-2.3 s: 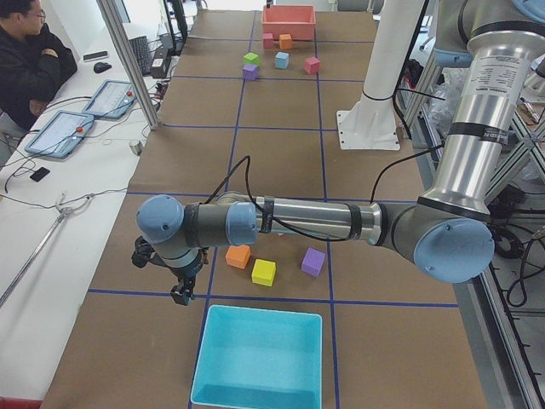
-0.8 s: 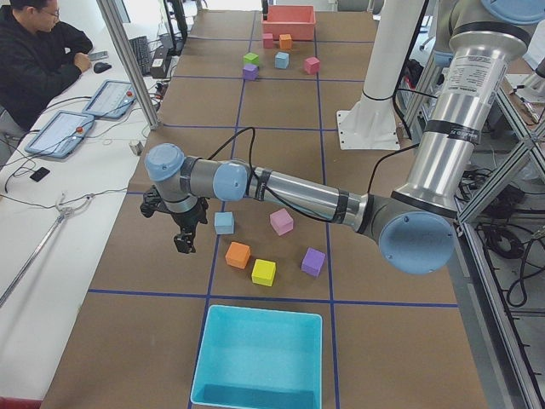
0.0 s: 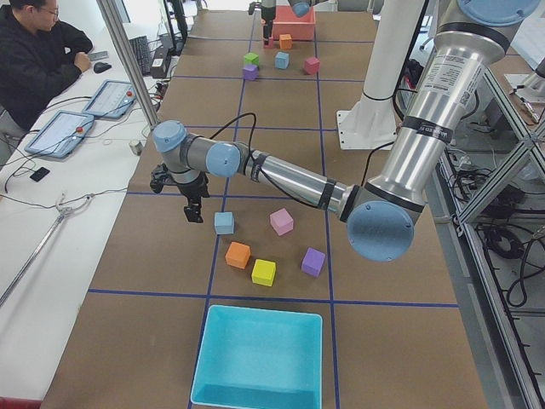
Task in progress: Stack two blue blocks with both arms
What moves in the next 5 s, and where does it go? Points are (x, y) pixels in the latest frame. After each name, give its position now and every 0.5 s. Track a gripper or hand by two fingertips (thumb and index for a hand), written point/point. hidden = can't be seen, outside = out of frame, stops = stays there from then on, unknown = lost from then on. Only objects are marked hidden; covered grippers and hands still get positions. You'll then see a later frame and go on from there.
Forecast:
robot's left gripper: (200, 221)/(206, 198) (205, 218)/(210, 196) (210, 217)/(213, 196) (213, 219)/(215, 197) (213, 219)/(216, 197) (214, 220)/(216, 198) (214, 221)/(217, 199) (214, 221)/(217, 199) (215, 222)/(217, 201) (216, 231)/(218, 211) (218, 234)/(219, 214)
robot's right gripper: (267, 45)/(270, 38) (268, 51)/(272, 44) (270, 53)/(273, 46) (273, 56)/(277, 48) (276, 59)/(280, 52) (277, 60)/(281, 52) (281, 58)/(283, 51) (279, 61)/(281, 53) (278, 64)/(281, 56) stops

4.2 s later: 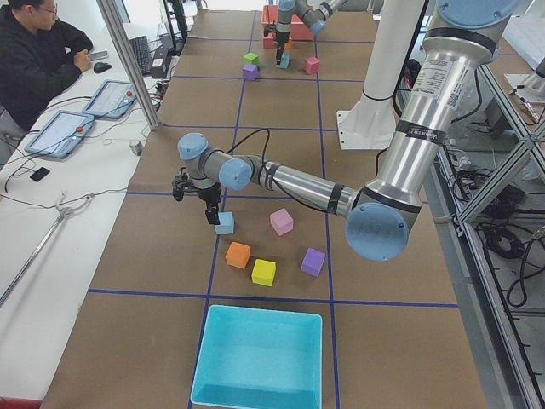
light blue block: (224, 223) (224, 223) (224, 223) (224, 223) (224, 223) (223, 219) (223, 215) (222, 205) (220, 177) (218, 154) (219, 151)
light blue block: (282, 60) (283, 61) (284, 62) (281, 61) (278, 61) (277, 69) (276, 77) (275, 86) (271, 98) (263, 108) (264, 115)
hand on the right: (87, 53)/(90, 56) (87, 53)/(91, 57) (88, 54)/(91, 57) (88, 54)/(91, 57) (88, 54)/(91, 57) (90, 54)/(95, 57) (93, 54)/(99, 56) stops
robot's left gripper: (217, 224)/(218, 203) (216, 235)/(218, 214) (219, 232)/(220, 212) (221, 228)/(222, 209) (223, 228)/(224, 210) (225, 228)/(225, 214) (225, 230)/(225, 217) (222, 213)/(223, 201) (221, 183)/(221, 173) (220, 161)/(219, 151) (222, 154)/(220, 144)
robot's right gripper: (279, 64)/(281, 57) (279, 65)/(281, 59) (281, 65)/(282, 61) (278, 65)/(280, 60) (274, 65)/(275, 60) (269, 67)/(270, 62) (271, 76)/(272, 70) (272, 90)/(273, 84) (266, 103)/(268, 97) (258, 114)/(260, 107) (258, 122)/(259, 116)

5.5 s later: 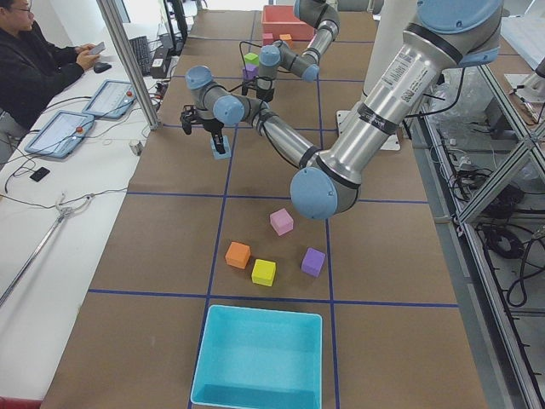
light blue block: (221, 147) (221, 146) (221, 144) (224, 131) (231, 119) (242, 117) (254, 115) (261, 114) stops
robot's left gripper: (222, 153)/(221, 143) (222, 153)/(221, 143) (223, 151)/(221, 141) (224, 136)/(223, 127) (229, 122)/(231, 113) (241, 118)/(244, 110) (254, 119)/(256, 111) (261, 119)/(263, 111) (262, 118)/(264, 110) (262, 118)/(265, 108) (260, 116)/(264, 103)
robot's right gripper: (261, 125)/(262, 119) (261, 126)/(263, 119) (259, 123)/(262, 112) (249, 95)/(252, 87) (239, 70)/(242, 63) (236, 60)/(239, 52) stops

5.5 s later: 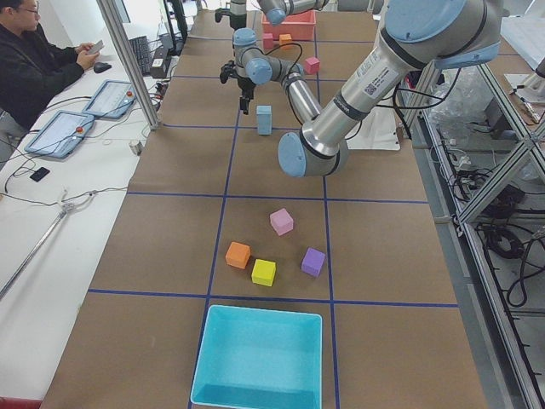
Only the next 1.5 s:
robot's left gripper: (245, 114)/(250, 100) (215, 128)/(223, 114) (175, 165)/(189, 147) (165, 226)/(183, 204)
robot's right gripper: (236, 56)/(239, 48) (232, 38)/(233, 30) (234, 14)/(235, 6) (245, 7)/outside

